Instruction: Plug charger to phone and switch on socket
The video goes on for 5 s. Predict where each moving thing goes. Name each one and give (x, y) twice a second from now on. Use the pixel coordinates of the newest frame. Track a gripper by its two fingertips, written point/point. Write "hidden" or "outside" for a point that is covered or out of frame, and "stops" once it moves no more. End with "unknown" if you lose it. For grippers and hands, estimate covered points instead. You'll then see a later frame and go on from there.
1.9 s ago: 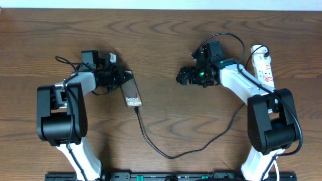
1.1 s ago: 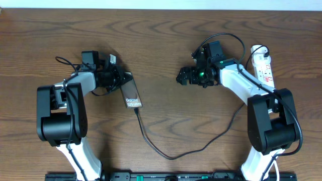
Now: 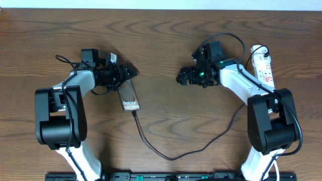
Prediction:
robot's left gripper: (127, 82)/(135, 75) (124, 83)/(134, 75) (122, 85)/(133, 76) (121, 86)/(133, 76) (118, 89)/(131, 78) (117, 90)/(130, 80) (115, 93)/(129, 82) (114, 97)/(129, 86) (110, 98)/(125, 88) (107, 80)/(127, 76) (109, 78)/(130, 76)
robot's right gripper: (177, 79)/(196, 80) (177, 79)/(196, 80) (177, 79)/(196, 80) (177, 79)/(196, 80) (177, 79)/(196, 80) (178, 79)/(196, 80) (178, 79)/(196, 80) (178, 79)/(196, 80) (178, 79)/(196, 80) (178, 82)/(196, 83) (184, 68)/(203, 67)

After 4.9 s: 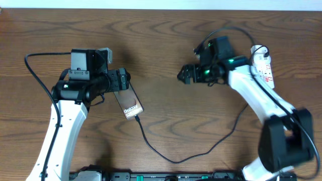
robot's right gripper: (179, 75)/(198, 75) (232, 47)/(254, 51) (279, 55)/(299, 66) (270, 60)/(287, 68) (255, 61)/(271, 66) (253, 61)/(268, 67) (253, 60)/(268, 66) (251, 61)/(266, 66) (252, 60)/(268, 68) (279, 58)/(301, 69) (301, 42)/outside

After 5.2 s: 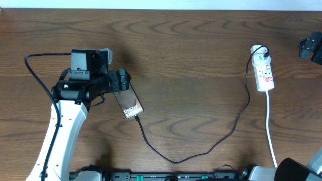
robot's left gripper: (109, 79)/(130, 77) (109, 79)/(130, 77) (99, 80)/(122, 79) (90, 75)/(115, 79) (85, 95)/(110, 96) (86, 102)/(110, 103) stops
robot's right gripper: (302, 42)/outside (302, 42)/outside (302, 42)/outside (302, 42)/outside (302, 42)/outside (302, 42)/outside (302, 42)/outside (302, 42)/outside (303, 41)/outside (279, 26)/(313, 28) (246, 66)/(278, 63)

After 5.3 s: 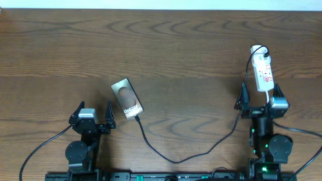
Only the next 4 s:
robot's right gripper: (243, 85)/(273, 86) (240, 97)/(267, 100) (240, 101)/(268, 104) stops

